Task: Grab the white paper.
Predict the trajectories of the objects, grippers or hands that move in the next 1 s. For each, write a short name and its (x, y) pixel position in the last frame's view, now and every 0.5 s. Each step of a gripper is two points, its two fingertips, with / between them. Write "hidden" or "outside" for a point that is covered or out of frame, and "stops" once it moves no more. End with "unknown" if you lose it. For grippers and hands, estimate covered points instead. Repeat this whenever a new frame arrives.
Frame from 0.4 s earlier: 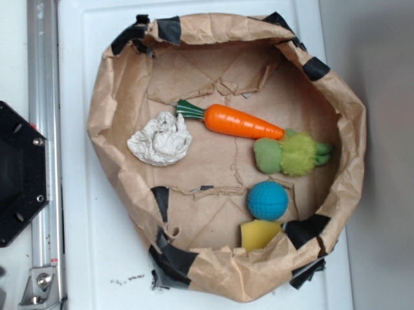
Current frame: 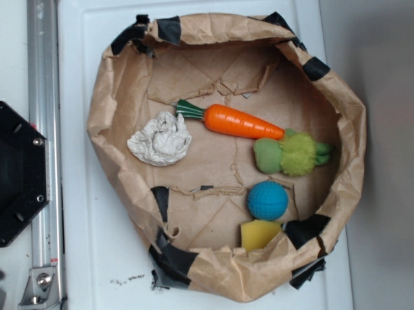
robot's right gripper: outside (150, 90)/(161, 171) (165, 102)/(170, 162)

